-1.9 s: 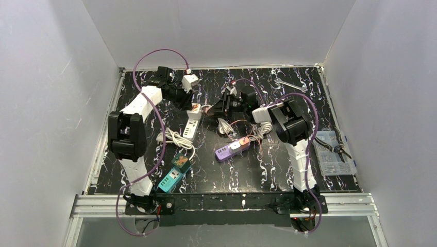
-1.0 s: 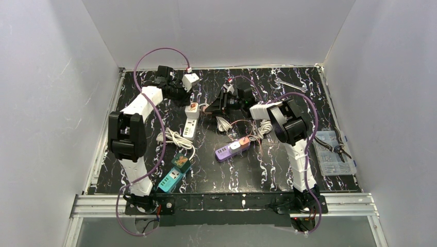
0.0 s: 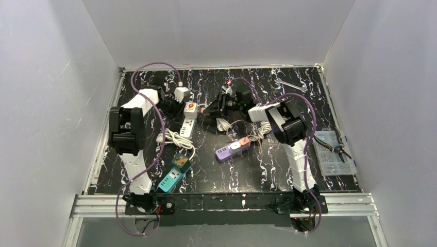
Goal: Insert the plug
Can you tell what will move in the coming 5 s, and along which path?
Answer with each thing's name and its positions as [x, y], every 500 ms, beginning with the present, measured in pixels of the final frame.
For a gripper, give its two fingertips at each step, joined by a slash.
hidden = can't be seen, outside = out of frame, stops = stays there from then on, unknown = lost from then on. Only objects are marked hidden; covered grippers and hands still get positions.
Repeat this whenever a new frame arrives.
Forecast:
left gripper: [177, 117]/[183, 111] [175, 111]/[181, 108] [180, 113]/[187, 111] [179, 114]/[186, 111] [179, 113]/[185, 110] [181, 106]/[186, 103] [186, 106]/[191, 103] stops

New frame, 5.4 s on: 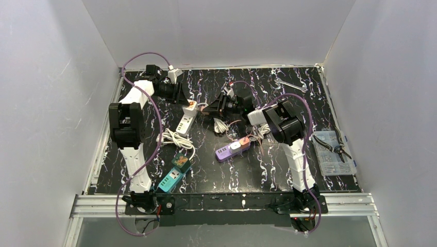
small pink plug: [203, 109] [203, 109] [202, 109] [201, 108] [200, 107] [198, 103] [197, 107] [193, 122] stops
bundled white cable: [220, 124] [218, 125] [217, 124] [216, 123] [215, 120] [215, 115] [214, 115] [210, 113] stops
left gripper: [185, 106]/[190, 104] [184, 106]/[189, 104] [183, 106]/[188, 104] [181, 106]/[186, 104] [179, 106]/[184, 104] [178, 108]/[182, 105] [174, 116]/[179, 113] [179, 120]/[185, 118] [172, 126]/[177, 122] [172, 131]/[178, 124] [170, 136]/[175, 126]
right gripper: [203, 113]/[203, 107] [202, 113]/[203, 107] [202, 113]/[202, 107] [201, 112]/[201, 106] [199, 110]/[199, 104] [198, 106]/[195, 101] [197, 111]/[193, 104] [194, 126]/[189, 120] [233, 108]/[230, 98] [275, 116]/[276, 101] [281, 137]/[285, 120]

